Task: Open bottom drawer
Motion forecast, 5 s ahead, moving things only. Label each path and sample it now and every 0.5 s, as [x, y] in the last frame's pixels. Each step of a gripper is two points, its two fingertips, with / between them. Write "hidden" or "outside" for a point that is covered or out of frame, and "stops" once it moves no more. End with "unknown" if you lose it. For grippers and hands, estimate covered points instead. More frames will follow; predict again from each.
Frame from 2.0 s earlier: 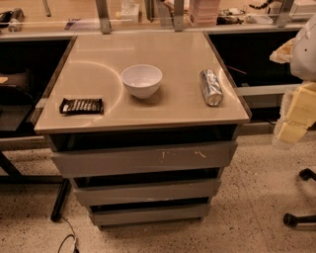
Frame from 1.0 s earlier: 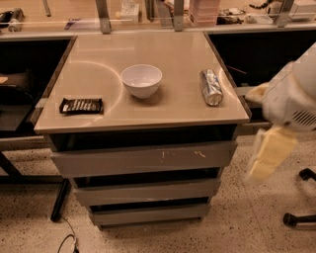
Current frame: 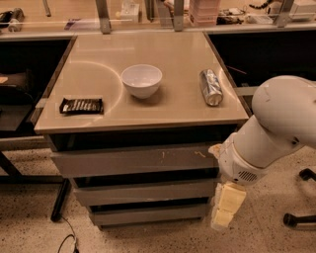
robot gripper with yellow fingers: [209, 150]/[217, 228] [204, 172]/[207, 245] [201, 195]/[198, 251] [199, 208]/[192, 251] [196, 211]/[191, 251] [193, 213]/[185, 251] [195, 210]/[184, 251] [194, 209]/[183, 251] [193, 208]/[181, 251] [191, 208]/[179, 248] [188, 206]/[176, 243]

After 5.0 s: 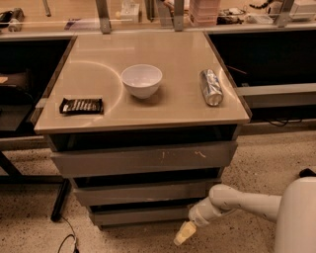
gray drawer: [150, 212] [150, 212] [150, 212] [150, 212] [150, 212] [150, 212] [150, 212] [150, 214] [150, 218] [151, 224] [151, 224]
robot gripper with yellow fingers: [188, 206]/[176, 243] [188, 202]/[177, 239] [188, 200]/[177, 237] [188, 201]/[176, 236] [190, 202]/[177, 236] [190, 201]/[177, 235] [189, 200]/[177, 235] [188, 204]/[179, 240] [189, 213]/[183, 249] [192, 219]/[185, 251] [191, 222]/[186, 251]

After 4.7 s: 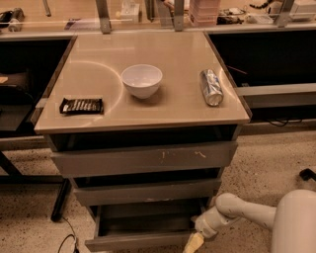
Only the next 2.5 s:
gray drawer: [151, 224] [151, 224] [151, 228] [152, 234] [152, 236] [152, 237]
robot gripper with yellow fingers: [192, 218]/[185, 251] [190, 223]/[187, 251] [194, 233]/[191, 251] [200, 244]/[197, 251] [201, 248]/[198, 251] [204, 251]/[201, 251]

